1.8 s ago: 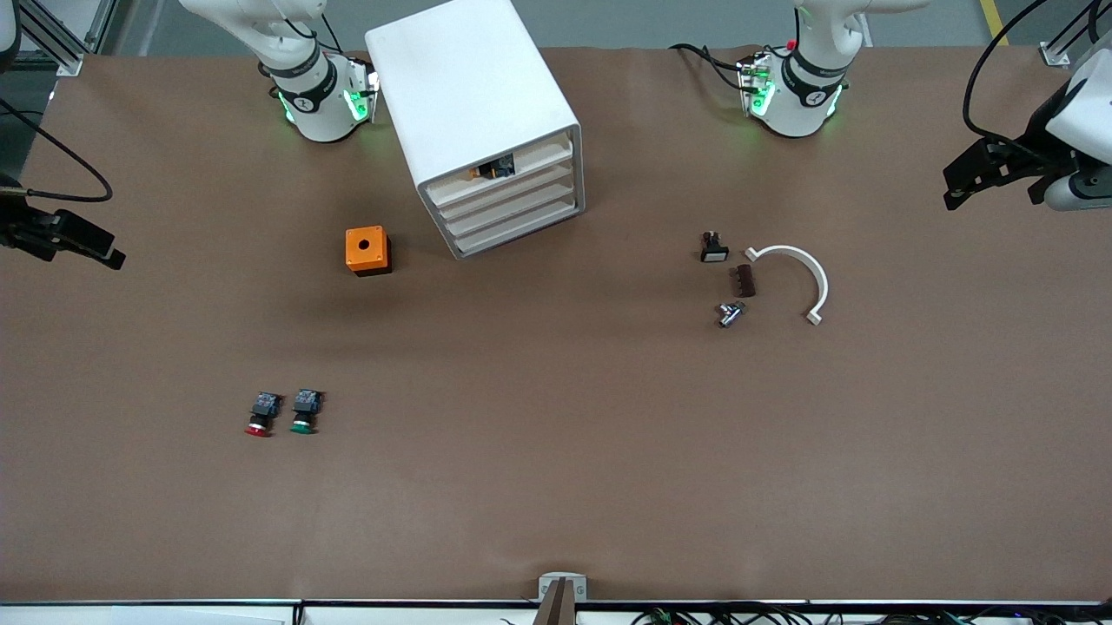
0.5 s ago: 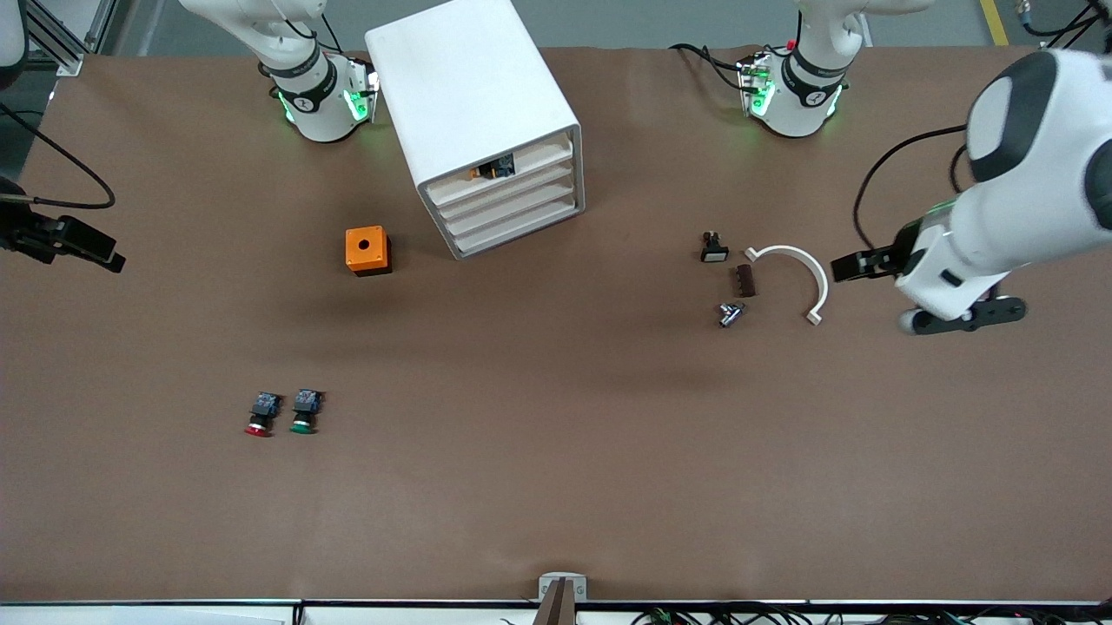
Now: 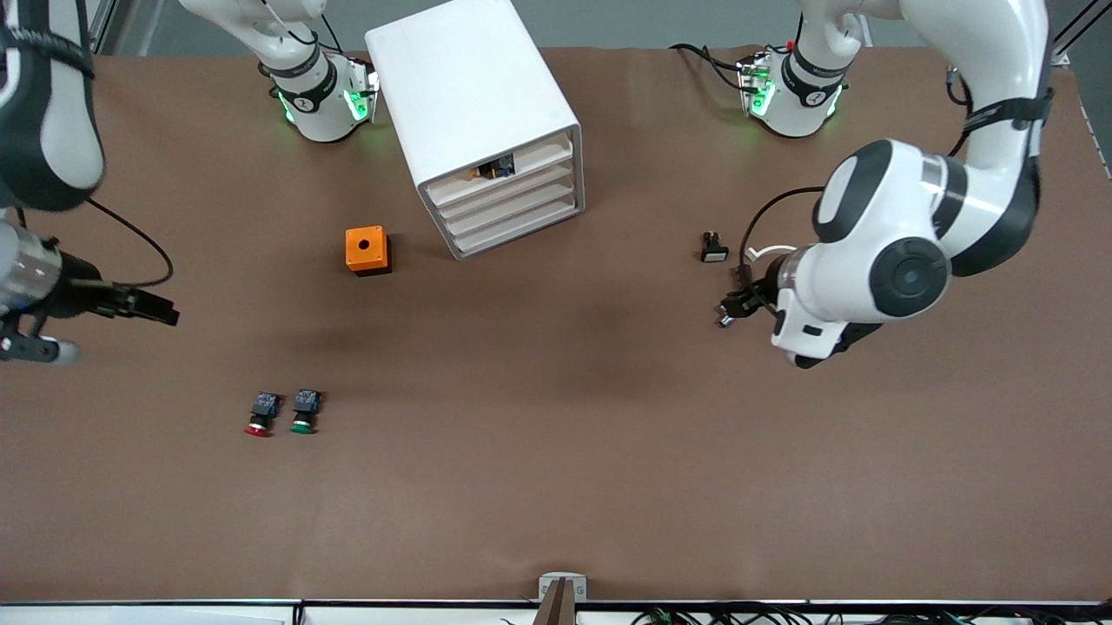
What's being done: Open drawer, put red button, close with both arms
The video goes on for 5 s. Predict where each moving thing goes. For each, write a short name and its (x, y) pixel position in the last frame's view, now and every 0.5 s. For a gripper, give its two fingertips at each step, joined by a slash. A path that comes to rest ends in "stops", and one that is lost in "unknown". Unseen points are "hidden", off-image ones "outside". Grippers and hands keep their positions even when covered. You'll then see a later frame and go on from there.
red push button: (262, 413) (262, 413) (262, 413) (261, 414) (259, 415) (246, 414) (245, 401) (286, 364) (362, 323) (433, 290) (503, 257)
white drawer: (490, 151) (490, 151) (490, 151) (490, 151) (490, 151) (490, 151) (493, 159) (505, 187) (518, 211) stops
robot's left gripper: (732, 298)/(781, 269) (645, 295)/(678, 254) (577, 272)/(589, 224) (547, 246)/(550, 203) (532, 216)/(531, 186) (521, 196)/(517, 178) (523, 187)/(522, 182) (547, 231)/(546, 226) (559, 253)/(559, 247) (582, 293)/(583, 258) (629, 320)/(638, 272)
robot's right gripper: (117, 312)/(174, 319) (198, 362)/(243, 372) (237, 385)/(278, 396) (244, 391)/(280, 401) (255, 398)/(272, 403) (255, 402)/(273, 408) (233, 377)/(253, 386) (288, 338)/(306, 353) (386, 290)/(398, 310) (464, 251)/(473, 273) (521, 233)/(527, 254)

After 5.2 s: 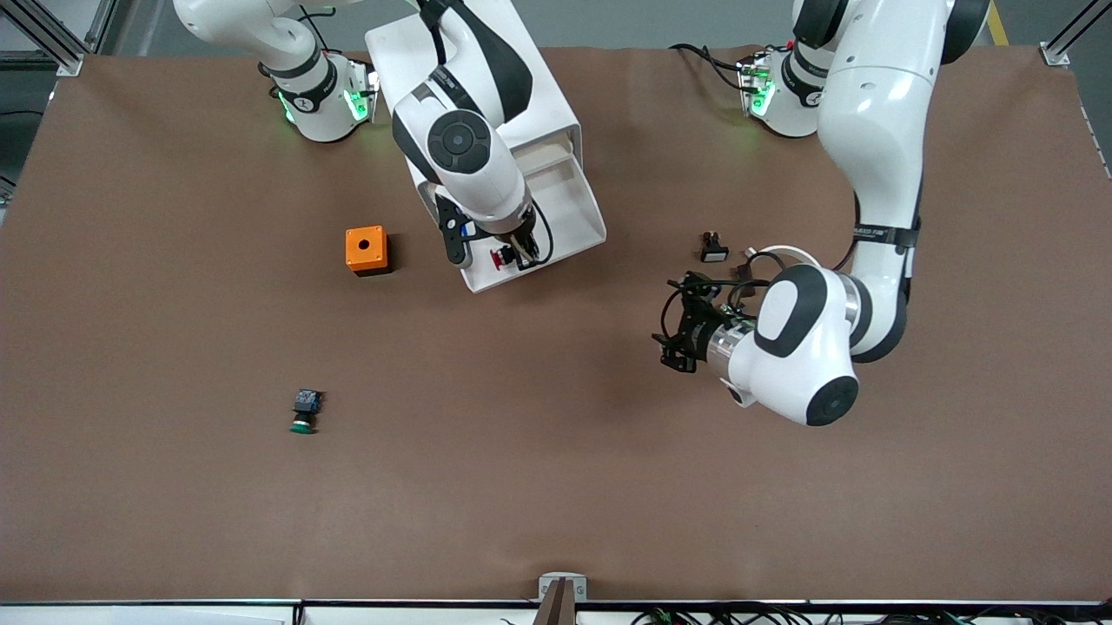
red push button: (514, 254) (518, 255) (520, 255) (520, 255) (520, 255) (517, 248) (507, 226) hidden hidden (493, 189) (493, 189)
white drawer: (518, 219) (518, 219) (518, 219) (518, 219) (518, 219) (515, 212) (502, 181) (490, 151) stops
robot's left gripper: (657, 333)/(671, 284) (689, 338)/(721, 295) (683, 344)/(724, 308) (632, 335)/(680, 312) (563, 307)/(612, 292) (534, 285)/(581, 274) (503, 245)/(548, 234) (487, 219)/(532, 209) (485, 214)/(529, 202) (522, 276)/(567, 255) (596, 333)/(646, 310)
robot's right gripper: (527, 236)/(532, 256) (528, 228)/(536, 263) (477, 237)/(497, 285) (314, 263)/(348, 310) (162, 272)/(213, 304) (68, 257)/(130, 271) (74, 247)/(137, 255) (65, 246)/(130, 253) (47, 246)/(115, 254) stops

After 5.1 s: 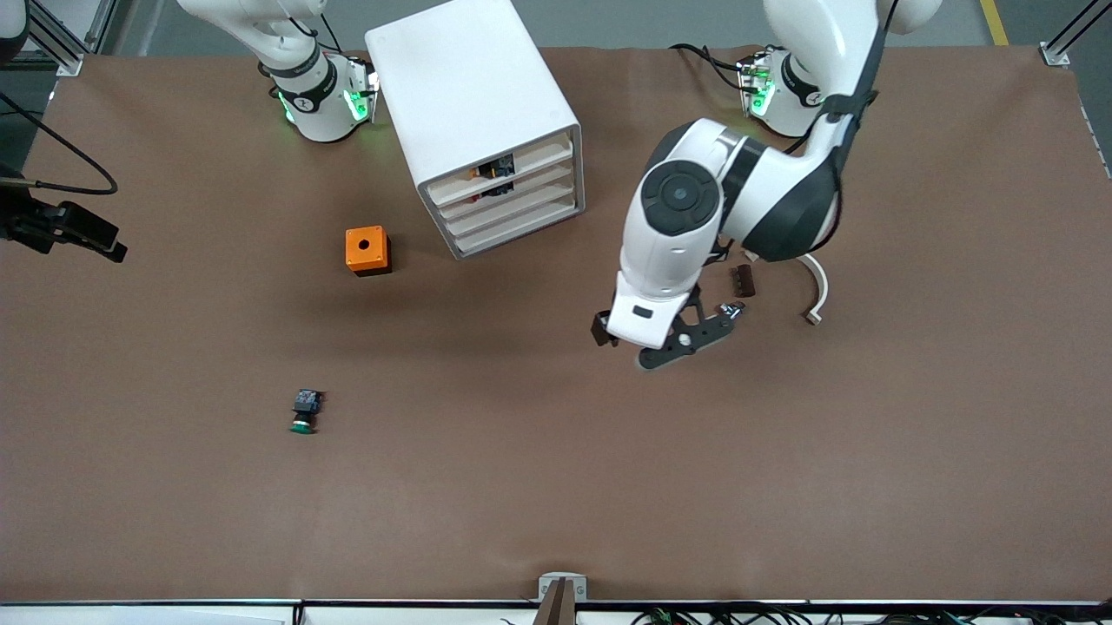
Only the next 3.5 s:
robot's left gripper: (616, 341)/(668, 317) (697, 336)/(760, 317) (800, 312)/(869, 290) (877, 288)/(949, 266) (915, 256)/(987, 241) (904, 224)/(974, 218) (908, 213)/(979, 207) (912, 209)/(984, 202)

